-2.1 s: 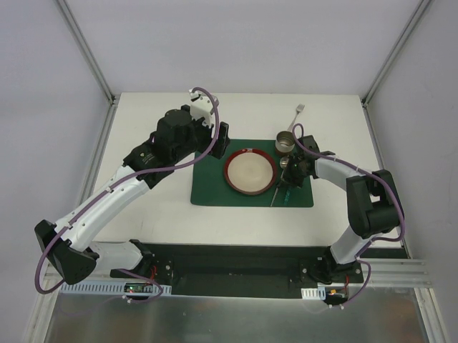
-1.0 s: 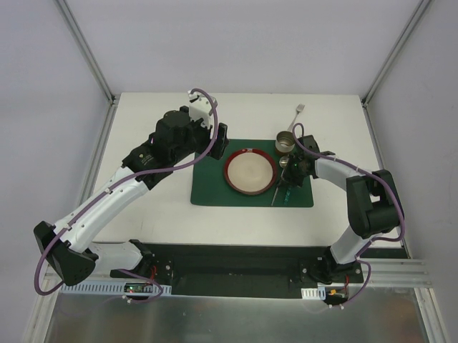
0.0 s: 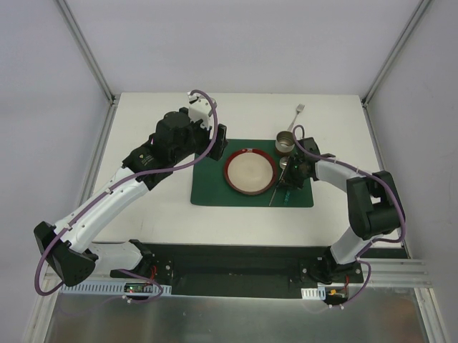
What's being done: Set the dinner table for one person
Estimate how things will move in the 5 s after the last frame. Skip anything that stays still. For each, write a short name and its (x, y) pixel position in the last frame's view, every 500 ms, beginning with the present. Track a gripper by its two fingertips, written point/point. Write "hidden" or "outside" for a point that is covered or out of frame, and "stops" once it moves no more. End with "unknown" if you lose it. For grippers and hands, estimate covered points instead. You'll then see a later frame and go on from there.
silver fork: (295, 119) (295, 119) (295, 119) (295, 119) (295, 119) (295, 119) (295, 119) (292, 116) (295, 106) (285, 120) (258, 162)
robot's left gripper: (204, 130)/(227, 141) (204, 130)/(227, 141) (211, 132)/(233, 142) (211, 126)/(234, 135) (213, 128)/(235, 137) (217, 134)/(238, 141) (219, 136)/(239, 143) (217, 143)/(237, 149) (217, 154)/(235, 161) (218, 148)/(237, 155) (238, 138)/(255, 145)
robot's right gripper: (278, 186)/(280, 187) (289, 163)/(292, 165) (318, 132)/(321, 135) (306, 116)/(310, 118) (301, 114)/(304, 117) (299, 113)/(301, 116) (299, 112)/(299, 113) (299, 112)/(299, 112) (303, 95)/(303, 95) (286, 123)/(286, 123) (258, 156)/(258, 156)

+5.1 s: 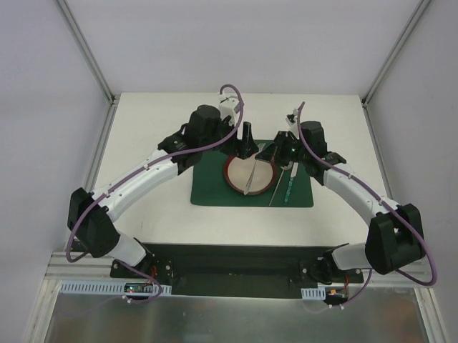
silver fork: (255, 167) (255, 162) (256, 157) (256, 157) (257, 157) (258, 156) (253, 152) (233, 155) (204, 168) (213, 171) (218, 171)
robot's left gripper: (242, 142)/(258, 149) (259, 175)/(269, 181) (250, 174)/(262, 182) (249, 170)/(262, 178) (254, 175)/(257, 177) (254, 173)/(255, 174) (253, 170)/(254, 171) (223, 159)/(224, 160) (204, 183)/(206, 183) (216, 188)/(217, 188) (221, 188)/(222, 188)
robot's right gripper: (256, 157)/(256, 157) (254, 154)/(254, 154) (259, 147)/(259, 147) (259, 148)/(259, 148) (261, 149)/(261, 149) (262, 149)/(262, 149) (260, 153)/(264, 155) (279, 149)/(283, 150) (290, 153)/(293, 155) (295, 152)/(298, 153) (297, 151)/(300, 153)

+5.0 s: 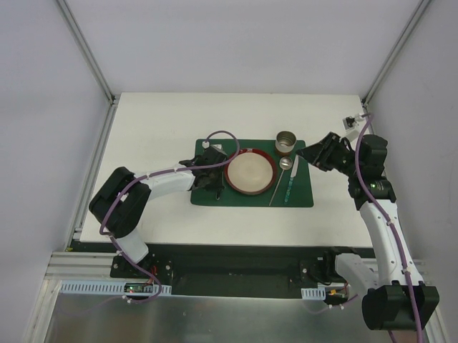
silver fork: (218, 171) (219, 171) (219, 160) (239, 163) (258, 168) (259, 128) (258, 111) (258, 105) (261, 103) stops
robot's left gripper: (221, 188)/(222, 188) (223, 188)/(224, 188) (221, 174)/(223, 174) (238, 180)/(240, 181) (252, 196)/(253, 197) (247, 140)/(247, 141) (257, 141)/(256, 140) (246, 125)/(246, 126) (253, 126)/(253, 126) (259, 125)/(259, 125) (259, 126)/(259, 126)
robot's right gripper: (297, 151)/(300, 152) (297, 152)/(299, 154) (283, 162)/(286, 164) (259, 161)/(262, 163) (256, 135)/(258, 136) (259, 113)/(258, 115) (258, 120)/(256, 121) (270, 114)/(268, 114) (266, 104)/(264, 103) (261, 102)/(259, 102) (259, 101)/(259, 101)

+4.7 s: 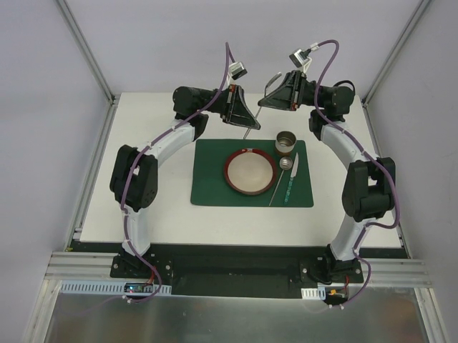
silver fork: (262, 104) (262, 103) (265, 101) (272, 103) (272, 94) (277, 87) (278, 91) (268, 105) (262, 106) (261, 111) (259, 118)
robot's left gripper: (259, 126)/(259, 126) (260, 125)/(260, 125) (263, 128)/(257, 124) (254, 113)/(257, 117) (246, 143)/(259, 155) (242, 134)/(256, 148) (236, 118)/(252, 135) (245, 123)/(259, 138) (259, 128)/(263, 132) (261, 132)/(261, 132) (257, 139)/(257, 139)
robot's right gripper: (260, 102)/(259, 102) (259, 101)/(259, 101) (262, 98)/(262, 98) (272, 101)/(272, 101) (270, 93)/(270, 93) (276, 69)/(276, 69) (280, 98)/(280, 98) (264, 108)/(264, 108) (260, 107)/(260, 107) (259, 109)/(259, 109) (259, 117)/(259, 117)

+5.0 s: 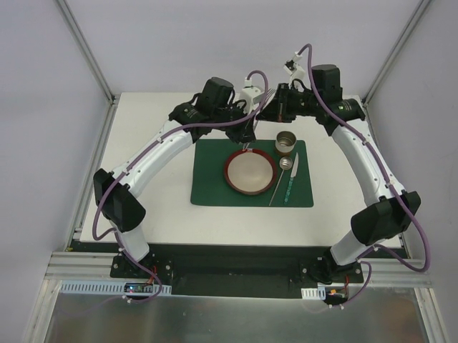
silver fork: (259, 118) (261, 120) (261, 120) (261, 120) (261, 120) (262, 120) (262, 120) (261, 120) (248, 123) (231, 135) (220, 155)
robot's left gripper: (256, 139)/(256, 139) (252, 139)/(254, 140) (251, 134)/(253, 136) (252, 135)/(254, 137) (254, 139)/(254, 139) (255, 140)/(255, 140) (256, 141)/(256, 141) (256, 142)/(256, 142) (248, 147)/(248, 147) (231, 149)/(231, 149) (222, 173)/(222, 173)
robot's right gripper: (259, 118)/(259, 118) (259, 120)/(259, 120) (260, 120)/(260, 120) (260, 120)/(260, 120) (260, 120)/(260, 120) (260, 120)/(260, 120) (260, 121)/(260, 121) (259, 120)/(259, 120) (258, 126)/(260, 126) (276, 129)/(280, 131) (287, 125)/(291, 126)

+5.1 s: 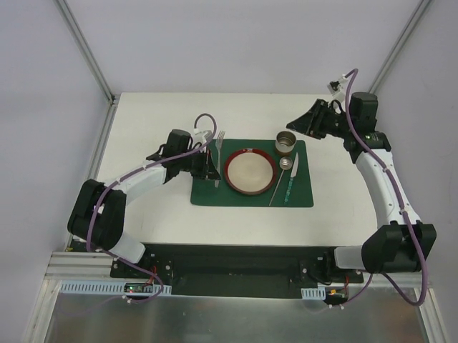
silver fork: (219, 158) (220, 167) (219, 169) (218, 169) (218, 172) (217, 173) (216, 174) (214, 177) (215, 174) (217, 172) (218, 170)
robot's left gripper: (221, 177)/(221, 177) (223, 188)/(223, 188) (224, 184)/(224, 184) (223, 184)/(223, 184) (223, 187)/(223, 187) (222, 189)/(222, 189) (221, 189)/(223, 188) (217, 194)/(219, 193) (219, 188)/(219, 188) (222, 187)/(222, 187) (223, 186)/(223, 186)
robot's right gripper: (288, 126)/(291, 127) (295, 128)/(298, 130) (308, 126)/(311, 127) (311, 126)/(314, 127) (314, 124)/(316, 125) (315, 124)/(317, 125) (315, 125)/(317, 126) (317, 125)/(318, 126) stops

